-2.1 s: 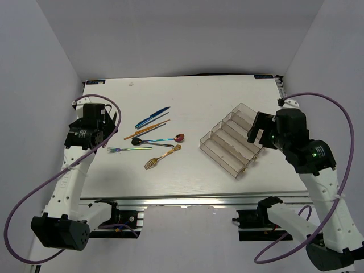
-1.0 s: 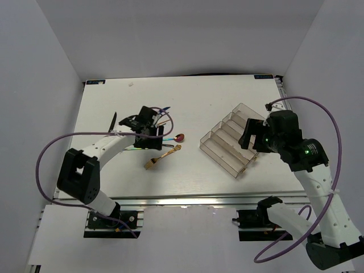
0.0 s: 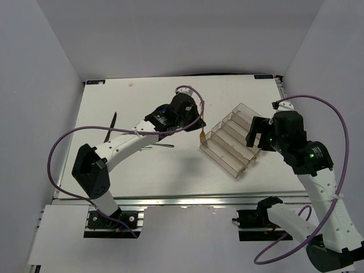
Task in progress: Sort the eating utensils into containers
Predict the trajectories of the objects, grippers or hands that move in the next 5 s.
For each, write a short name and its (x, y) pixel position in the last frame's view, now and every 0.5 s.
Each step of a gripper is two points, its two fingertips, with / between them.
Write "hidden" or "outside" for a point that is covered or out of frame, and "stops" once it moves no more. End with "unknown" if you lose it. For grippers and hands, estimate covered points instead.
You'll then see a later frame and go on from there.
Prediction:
gold fork: (202, 122) (220, 131) (227, 140) (227, 152) (220, 155) stops
iridescent fork: (129, 150) hidden hidden (129, 150) (129, 150) (129, 150) (129, 150) (129, 150) (129, 150) (131, 153) (150, 151)
robot's left gripper: (205, 125)/(205, 125) (221, 127)/(221, 127) (228, 142)/(228, 142) (228, 154)/(231, 148) (223, 159)/(233, 145) (133, 140)/(140, 122) (117, 151)/(122, 139) (121, 157)/(125, 146) (125, 155)/(127, 149) (129, 157)/(129, 157) (152, 141)/(152, 141)
robot's right gripper: (247, 137)/(268, 140) (251, 130)/(273, 133) (251, 131)/(273, 133) (252, 132)/(274, 135) (251, 132)/(273, 135) (248, 131)/(270, 134) (245, 132)/(266, 134) (244, 132)/(265, 134) (239, 129)/(260, 130) (238, 126)/(259, 127) (240, 116)/(261, 118)

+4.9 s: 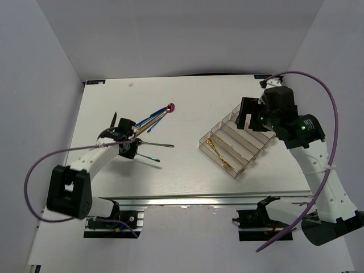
iridescent fork: (138, 154) (192, 141) (217, 145) (222, 152) (221, 156) stops
black spoon: (152, 143) (152, 143) (152, 143) (152, 143) (152, 143) (152, 143) (152, 143) (153, 143) (174, 149) (202, 149) (234, 145)
robot's left gripper: (135, 153)/(135, 153) (190, 136)/(190, 136) (219, 142)/(219, 142) (222, 147)/(226, 142) (183, 127)/(198, 117) (133, 134)/(146, 123) (141, 143)/(149, 131) (145, 147)/(146, 146) (165, 156)/(165, 156) (204, 130)/(204, 130) (231, 128)/(231, 128)
robot's right gripper: (237, 121)/(258, 122) (245, 110)/(267, 113) (252, 114)/(275, 118) (253, 114)/(277, 119) (250, 117)/(273, 121) (244, 123)/(266, 125) (242, 124)/(263, 125) (241, 125)/(262, 126) (242, 121)/(264, 123) (250, 116)/(272, 121) (261, 111)/(285, 117)

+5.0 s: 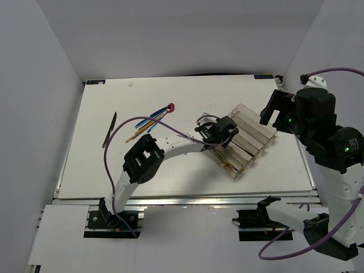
iridescent spoon with pink bowl: (162, 117) (162, 117) (162, 117) (162, 117) (162, 117) (162, 118) (170, 118) (171, 118) (172, 127) (200, 125) (241, 138)
robot's left gripper: (231, 139)/(236, 131) (193, 119)/(207, 107) (152, 119)/(159, 119) (151, 122)/(160, 124) (155, 123)/(163, 124) (157, 121)/(165, 122) (168, 119)/(172, 119) (172, 116)/(172, 116) (171, 123)/(171, 123) (202, 121)/(202, 121) (239, 132)/(239, 132)
robot's right gripper: (263, 112)/(287, 118) (258, 112)/(282, 118) (250, 116)/(272, 120) (248, 117)/(271, 121) (244, 115)/(266, 118) (241, 112)/(263, 116) (240, 111)/(262, 114) (240, 112)/(262, 114) (240, 115)/(262, 118) (242, 113)/(263, 118) (248, 111)/(269, 116)

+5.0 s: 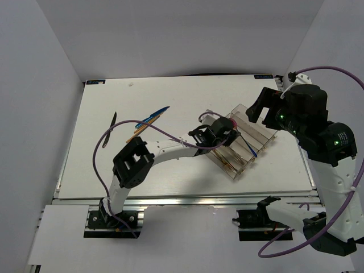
iridescent spoon with pink bowl: (243, 138) (241, 142) (234, 148) stops
black knife: (110, 130) (110, 130) (110, 130) hidden (110, 130) (110, 130) (110, 130) (110, 130) (108, 134) (116, 146) (141, 163)
robot's left gripper: (239, 132)/(239, 132) (237, 138)/(237, 138) (228, 142)/(237, 131) (126, 101)/(140, 89) (98, 118)/(115, 112) (99, 133)/(114, 126) (103, 139)/(119, 134) (103, 137)/(115, 133) (108, 145)/(111, 144) (125, 160)/(128, 159) (145, 173)/(148, 171)
robot's right gripper: (248, 111)/(269, 116) (248, 111)/(270, 115) (245, 109)/(267, 112) (237, 112)/(258, 115) (224, 123)/(243, 124) (219, 126)/(237, 126) (214, 126)/(230, 127) (213, 129)/(230, 130) (212, 128)/(228, 129) stops

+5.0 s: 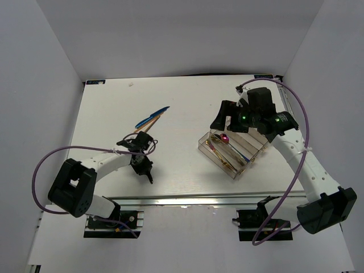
black knife: (143, 164) (146, 163) (152, 162) (164, 159) (172, 157) (176, 153) (185, 137) (217, 106) (237, 120) (246, 128) (247, 132)
robot's left gripper: (146, 172)/(148, 171) (146, 172)/(149, 171) (153, 169)/(156, 168) (164, 168)/(167, 167) (173, 164)/(176, 163) (175, 161)/(178, 160) (169, 156)/(187, 148) (151, 160)/(171, 155) (153, 162)/(173, 161) (154, 160)/(174, 160) (147, 155)/(167, 153)
robot's right gripper: (211, 126)/(227, 128) (206, 139)/(220, 142) (198, 138)/(210, 141) (189, 142)/(199, 148) (174, 151)/(184, 157) (169, 154)/(171, 155) (182, 138)/(182, 138) (230, 105)/(231, 105) (243, 123)/(243, 122) (243, 130)/(244, 129) (248, 135)/(250, 134)

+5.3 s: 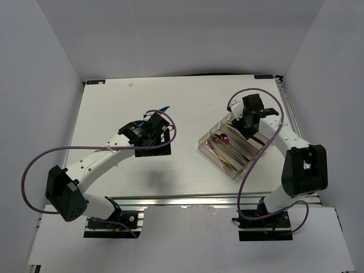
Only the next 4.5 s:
black knife: (248, 134) (241, 137) stops
dark blue chopstick: hidden (148, 129) (148, 129) (148, 129) (150, 130) (159, 139) (176, 143) (194, 135) (207, 115) (234, 108)
robot's left gripper: (146, 154)/(166, 153) (134, 137)/(152, 135) (145, 134)/(155, 136) (145, 131)/(155, 133) (149, 133)/(152, 133) (157, 142)/(157, 142) (178, 139)/(178, 139) (194, 137)/(194, 137) (180, 128)/(195, 124) (153, 152)/(171, 150)
robot's right gripper: (246, 136)/(253, 130) (236, 103)/(255, 96) (212, 131)/(226, 129) (215, 135)/(229, 133) (214, 130)/(228, 127) (212, 127)/(224, 128) (202, 133)/(211, 139) (185, 124)/(192, 127) (204, 104)/(204, 104) (247, 104)/(247, 104)

